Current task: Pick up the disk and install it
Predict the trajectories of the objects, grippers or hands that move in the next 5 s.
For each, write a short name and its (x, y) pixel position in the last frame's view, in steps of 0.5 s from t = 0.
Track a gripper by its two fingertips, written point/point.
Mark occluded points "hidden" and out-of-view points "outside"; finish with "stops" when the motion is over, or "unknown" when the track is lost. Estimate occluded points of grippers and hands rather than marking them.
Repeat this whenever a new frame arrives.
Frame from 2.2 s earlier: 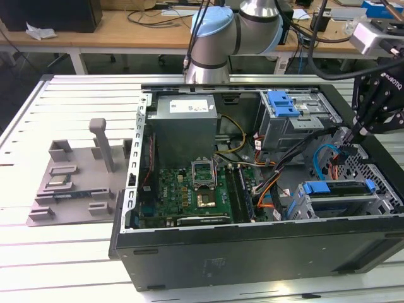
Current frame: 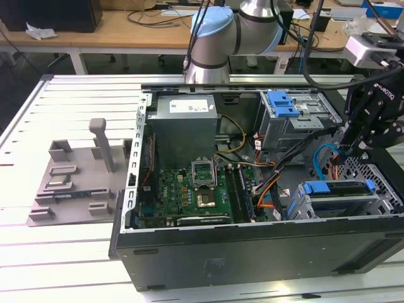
multicolored SATA power cable: (334, 169) (334, 168) (333, 167) (334, 168) (336, 169) (338, 171) (340, 172) stops
gripper: (355, 137)/(363, 147) (356, 139)/(361, 146) (358, 141)/(360, 143) (357, 143)/(359, 146) (362, 151)/(364, 154) (367, 160)/(369, 163) (366, 165)/(369, 168) (365, 168)/(367, 171) stops

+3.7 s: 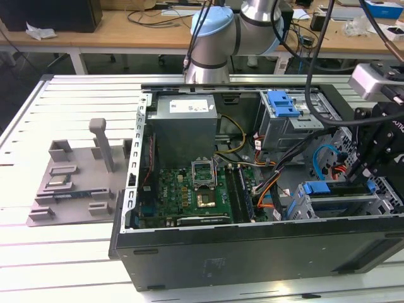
gripper: (365, 168)/(367, 171) (364, 168)/(366, 171) (363, 170)/(366, 173) (363, 171)/(365, 173) (362, 168)/(367, 174) (367, 161)/(371, 167) (373, 157)/(373, 158) (374, 156)/(374, 156) (374, 156)/(374, 156) (371, 151)/(378, 160) (364, 144)/(373, 156)

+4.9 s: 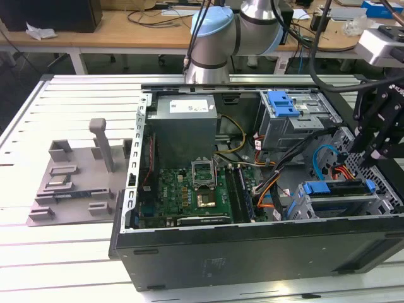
gripper: (365, 145)/(374, 156) (359, 144)/(368, 156) (352, 145)/(361, 156) (350, 145)/(358, 157) (348, 144)/(357, 156) (346, 142)/(355, 154) (346, 143)/(355, 154) (346, 143)/(355, 154) (349, 147)/(351, 150) (349, 148)/(351, 150) (354, 155)/(356, 158)

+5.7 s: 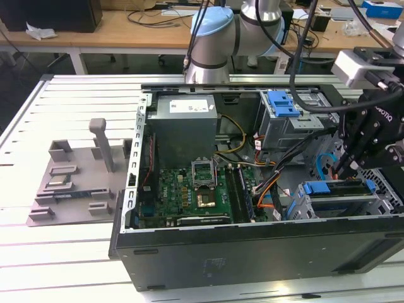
gripper: (353, 162)/(355, 165) (354, 166)/(356, 169) stops

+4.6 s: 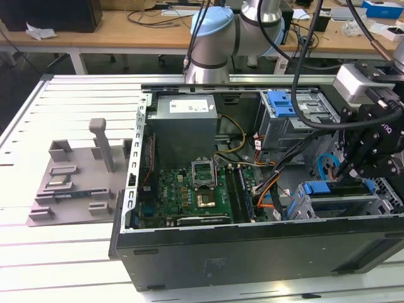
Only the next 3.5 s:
gripper: (353, 169)/(355, 172) (353, 170)/(356, 173) (353, 171)/(355, 174) (352, 173)/(354, 176) (351, 173)/(353, 176) (351, 170)/(356, 176) (356, 159)/(361, 165) (363, 154)/(363, 154)

